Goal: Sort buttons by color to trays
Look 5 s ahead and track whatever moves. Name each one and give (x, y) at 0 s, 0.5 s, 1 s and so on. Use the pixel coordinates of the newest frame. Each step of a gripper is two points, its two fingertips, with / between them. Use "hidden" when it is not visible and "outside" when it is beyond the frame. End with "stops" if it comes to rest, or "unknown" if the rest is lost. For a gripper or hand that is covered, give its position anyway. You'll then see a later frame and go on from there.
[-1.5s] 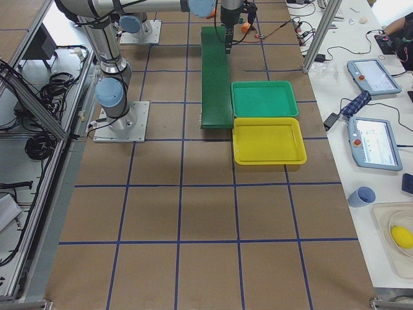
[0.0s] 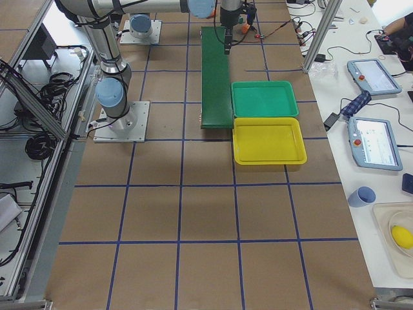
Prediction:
far robot gripper (right): outside outside outside outside outside outside outside outside (216, 35)/(216, 30) (217, 32)/(217, 27) (221, 26)/(221, 22)

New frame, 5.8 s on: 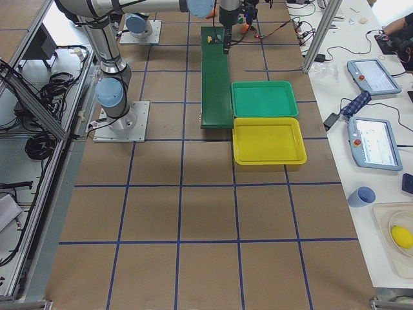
yellow push button: (214, 40) (214, 42) (214, 44) (214, 46) (214, 47) (214, 50) (214, 52) (214, 54) (215, 56) (215, 58) (215, 60)
orange cylinder with white print: (246, 28) (246, 28) (246, 28) (246, 27) (241, 24) (228, 20) (216, 15) (212, 20) (212, 28) (213, 32) (214, 34)
far robot gripper (right): (240, 19)/(244, 17) (243, 23)/(252, 24) (244, 27)/(255, 29) (244, 27)/(254, 30) (238, 24)/(246, 26) (225, 19)/(233, 22) (212, 14)/(220, 17) (208, 19)/(216, 21) (208, 27)/(216, 30) (207, 27)/(218, 30) (207, 26)/(220, 28)

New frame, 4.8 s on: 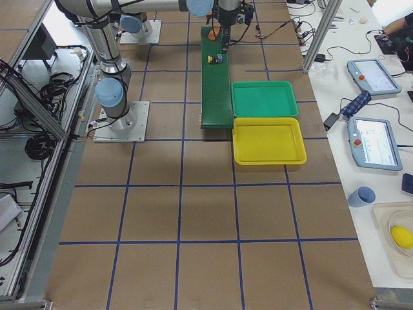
yellow push button: (215, 59) (215, 61) (215, 63) (215, 66) (215, 68) (215, 70) (215, 72) (216, 75) (216, 77) (216, 80) (216, 82)
orange cylinder with white print: (214, 34) (214, 35) (214, 37) (215, 39) (215, 41) (215, 43) (215, 44) (215, 46) (214, 49) hidden hidden
plain orange cylinder: (210, 13) (210, 13) (210, 13) (210, 13) (210, 13) (210, 13) (211, 11) (212, 12) (211, 23) hidden hidden
near robot gripper (left): (224, 54)/(224, 50) (224, 54)/(224, 50) (224, 54)/(224, 50) (224, 54)/(224, 50) (224, 54)/(224, 50) (224, 54)/(224, 50) (224, 55)/(224, 50) (223, 55)/(223, 51) (217, 58)/(218, 54) (214, 66)/(215, 61) (214, 79)/(214, 73)
far robot gripper (right): (207, 26)/(220, 28) outside outside outside (206, 13)/(216, 16) (207, 13)/(215, 15) (207, 11)/(216, 14) (208, 11)/(216, 14) (207, 22)/(215, 25) (209, 25)/(218, 27) (214, 20)/(223, 23)

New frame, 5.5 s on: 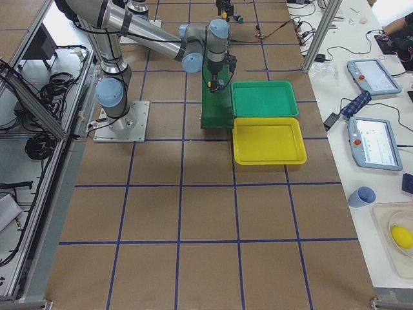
yellow push button: (216, 84) (216, 86) (217, 88) (230, 94) (243, 101) (252, 110) (255, 127) (258, 144) stops
orange cylinder with white print: hidden hidden hidden hidden hidden hidden hidden (216, 71) (216, 74) (215, 77) (215, 81)
plain orange cylinder: hidden hidden hidden hidden hidden (215, 48) (215, 50) (216, 52) (215, 55) (215, 59) (214, 62)
near robot gripper (left): (214, 91)/(214, 85) (215, 91)/(215, 86) (217, 92)/(217, 87) (230, 98)/(230, 93) (243, 103)/(243, 99) (252, 113)/(252, 108) (255, 128)/(255, 123) (257, 144)/(257, 138) (244, 133)/(244, 127) (228, 117)/(229, 112) (220, 108)/(219, 102)
far robot gripper (right): (219, 15)/(228, 19) (221, 14)/(230, 17) (223, 13)/(232, 16) (224, 13)/(232, 16) (224, 14)/(231, 16) (224, 13)/(230, 16) (223, 11)/(229, 14) (222, 9)/(229, 12) (217, 17)/(224, 19) (212, 26)/(220, 28) (211, 28)/(219, 31)

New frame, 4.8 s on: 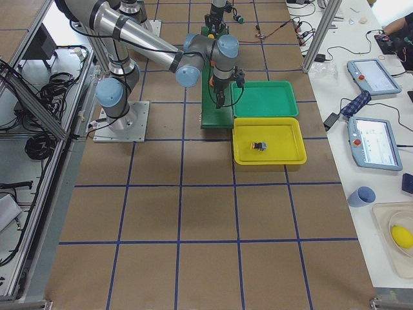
orange cylinder with white print: (215, 79) (215, 83) (215, 86) (215, 89) (216, 92) (216, 94) (216, 96) (216, 97) (216, 99) (215, 102) (215, 104)
plain orange cylinder: (214, 61) (214, 63) (214, 65) (214, 68) (214, 71) (214, 73) hidden hidden hidden hidden hidden
green push button: (239, 19) (239, 19) (239, 19) (239, 19) (239, 19) (239, 19) (239, 19) (237, 18) (229, 15) hidden hidden
near robot gripper (left): (219, 108)/(220, 103) (222, 108)/(217, 101) (224, 107)/(213, 98) (227, 106)/(210, 98) (229, 107)/(209, 103) (227, 106)/(207, 103) (225, 102)/(206, 100) (224, 99)/(204, 98) stops
far robot gripper (right): (209, 32)/(217, 34) (214, 24)/(222, 27) (219, 17)/(226, 20) (223, 11)/(230, 15) (224, 12)/(234, 15) (230, 17)/(244, 13) (232, 18)/(243, 15) (232, 19)/(240, 16) (225, 16)/(232, 14) (218, 23)/(227, 22) (212, 31)/(221, 30)

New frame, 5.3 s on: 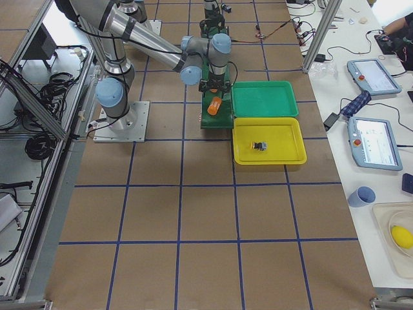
orange cylinder with white print: (214, 106) (215, 109) (215, 112) (215, 115) (215, 118) (215, 121) (209, 133) (202, 148) (199, 149) (197, 148) (196, 148)
plain orange cylinder: (215, 87) (215, 89) (215, 91) (215, 93) (214, 94) (214, 96) (214, 98) (214, 101) (214, 104) (214, 107) (214, 108)
near robot gripper (left): (223, 98)/(203, 97) (223, 98)/(203, 97) (223, 98)/(203, 97) (223, 97)/(203, 97) (223, 97)/(204, 96) (223, 96)/(204, 96) (223, 95)/(204, 95) (223, 94)/(204, 93) (223, 92)/(206, 91) (223, 91)/(208, 90) (223, 90)/(210, 88)
far robot gripper (right): (208, 36)/(217, 35) outside outside outside outside (223, 12)/(230, 12) (224, 11)/(230, 11) (224, 9)/(230, 9) (219, 17)/(226, 17) (212, 26)/(220, 25) (208, 31)/(217, 30)

